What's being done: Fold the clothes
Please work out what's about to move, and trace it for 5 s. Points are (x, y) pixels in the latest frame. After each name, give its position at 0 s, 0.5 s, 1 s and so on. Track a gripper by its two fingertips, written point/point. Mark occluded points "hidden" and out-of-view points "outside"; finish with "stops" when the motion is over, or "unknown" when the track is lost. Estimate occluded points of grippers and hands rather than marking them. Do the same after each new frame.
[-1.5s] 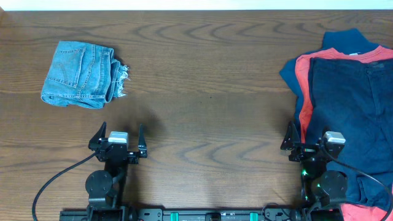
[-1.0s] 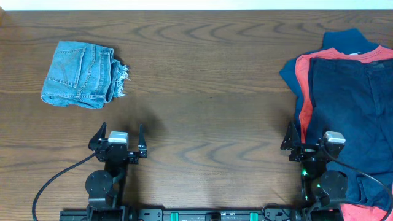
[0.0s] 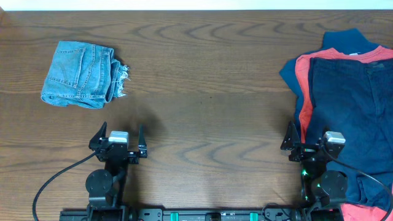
navy blue shorts: (359, 129) (359, 129) (359, 129) (359, 129) (359, 129) (359, 129) (359, 129) (338, 124) (302, 116) (280, 110) (280, 110)
robot's left gripper: (108, 123)/(141, 126) (108, 123)/(141, 126) (102, 119)/(137, 121) (101, 105)/(135, 103) (110, 96)/(142, 94) (110, 95)/(143, 94) (111, 96)/(143, 95) (110, 97)/(143, 96) (75, 103)/(112, 93) (63, 108)/(101, 94) (115, 99)/(145, 92)
robot's right gripper: (292, 121)/(323, 125) (292, 121)/(323, 125) (283, 125)/(314, 125) (277, 107)/(308, 109) (270, 79)/(300, 82) (314, 66)/(339, 77) (315, 83)/(322, 86) (339, 64)/(339, 64) (272, 35)/(276, 35) (186, 82)/(209, 72) (280, 60)/(309, 68)

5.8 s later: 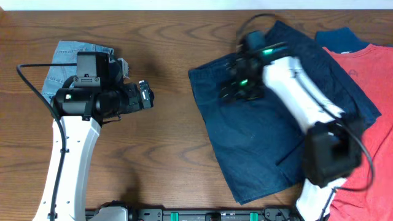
robot's left gripper: (123, 102)/(153, 95) (120, 100)/(151, 95) (130, 100)/(158, 95) (132, 100)/(160, 95) stops
robot's right gripper: (217, 104)/(239, 100) (207, 110)/(229, 103) (295, 65)/(322, 75) (333, 73)/(359, 85) (343, 88)/(369, 100) (348, 90)/(354, 93) (348, 75)/(362, 83) (352, 92)/(369, 102) (356, 95)/(369, 104) (362, 94)/(379, 108) (352, 103)/(354, 105)

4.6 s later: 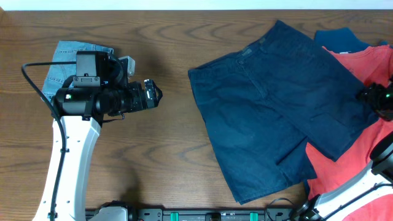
navy blue shorts: (280, 110) (280, 110) (280, 109) (280, 108) (296, 108) (330, 112) (343, 123) (345, 123) (358, 121) (365, 121) (364, 124)
red t-shirt: (356, 132) (356, 132) (356, 132) (356, 132) (357, 132) (361, 133) (366, 135) (367, 136) (373, 139) (377, 141) (377, 141)
blue high-neck top: (343, 106) (343, 106) (343, 106) (343, 106) (343, 106) (348, 107) (360, 108) (361, 108) (365, 110) stops
robot's left gripper: (133, 99)/(161, 93) (133, 99)/(161, 93) (133, 99)/(161, 93) (133, 99)/(161, 93) (133, 99)/(161, 93) (133, 99)/(161, 93) (134, 98)/(162, 94) (141, 99)/(169, 96) (141, 97)/(169, 95) (141, 96)/(169, 94) (141, 93)/(169, 91)
robot's right gripper: (357, 97)/(373, 109) (352, 102)/(355, 104) (359, 92)/(365, 97) (362, 93)/(362, 93) (367, 70)/(367, 70) outside outside (327, 101)/(329, 103) (358, 139)/(358, 139) outside (327, 71)/(338, 76)

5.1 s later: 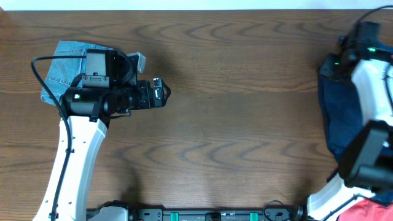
navy blue shorts: (364, 126) (362, 129) (362, 129) (362, 129) (364, 129) (360, 128) (313, 127) (248, 127) (238, 126) (238, 126) (218, 115)
robot's left gripper: (141, 93)/(169, 91) (141, 93)/(169, 91) (141, 93)/(169, 91) (141, 93)/(169, 91) (141, 93)/(169, 91) (133, 87)/(163, 86) (86, 79)/(126, 76) (67, 83)/(109, 75) (150, 87)/(173, 90) (194, 93)/(197, 94) (166, 87)/(166, 87)
robot's right gripper: (324, 71)/(336, 76) (326, 88)/(336, 91) (322, 90)/(338, 95) (325, 91)/(340, 96) (333, 99)/(334, 99) (366, 75)/(366, 75) (271, 46)/(272, 46) (196, 84)/(217, 76) (287, 63)/(307, 70) (302, 66)/(321, 74) (294, 83)/(311, 90)

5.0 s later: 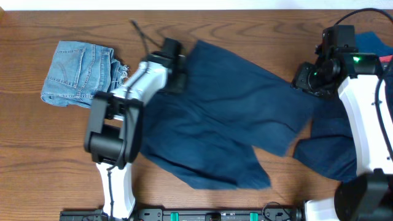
navy blue shorts: (218, 115) (184, 104) (184, 104) (184, 104) (184, 104) (184, 104) (194, 98) (209, 89) (209, 89) (208, 89) (216, 93)
dark navy pants: (351, 118) (351, 118) (355, 118) (358, 119) stops
robot's left gripper: (166, 87)/(166, 87) (141, 86)/(144, 85) (142, 72)/(157, 70) (130, 87)/(148, 85) (130, 101)/(147, 99) (127, 101)/(144, 100) (126, 100)/(145, 98) (126, 101)/(146, 99) (139, 119)/(156, 117) (148, 129)/(162, 128) (154, 126)/(168, 126)
robot's right gripper: (294, 83)/(311, 90) (307, 120)/(311, 123) (368, 145)/(370, 149) (373, 94)/(381, 107) (253, 112)/(266, 115) (236, 146)/(244, 145) (254, 124)/(254, 124) (280, 89)/(295, 95) (274, 115)/(287, 121) (267, 110)/(273, 112) (281, 114)/(283, 114)

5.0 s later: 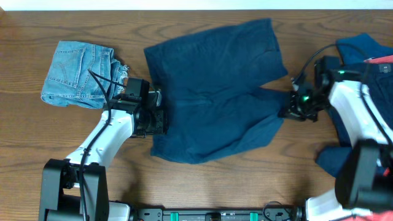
navy blue shorts: (216, 93) (222, 97) (222, 97) (222, 98) (206, 102) (203, 102) (203, 102) (203, 102) (203, 101) (207, 95) (212, 91)
robot's left gripper: (154, 126)/(168, 126) (158, 126)/(171, 125) (162, 114)/(174, 113) (172, 118)/(183, 119) (143, 107)/(154, 103) (146, 101)/(160, 97) (143, 115)/(159, 112) (142, 117)/(159, 114) (143, 115)/(159, 112) (142, 112)/(160, 109) (143, 128)/(157, 126)
robot's right gripper: (281, 114)/(283, 114) (295, 117)/(303, 120) (282, 154)/(282, 154) (281, 121)/(285, 122) (276, 116)/(278, 116) (267, 108)/(267, 108) (272, 96)/(279, 99) (271, 115)/(285, 119) (272, 115)/(274, 116) (284, 73)/(294, 79) (285, 121)/(289, 123)

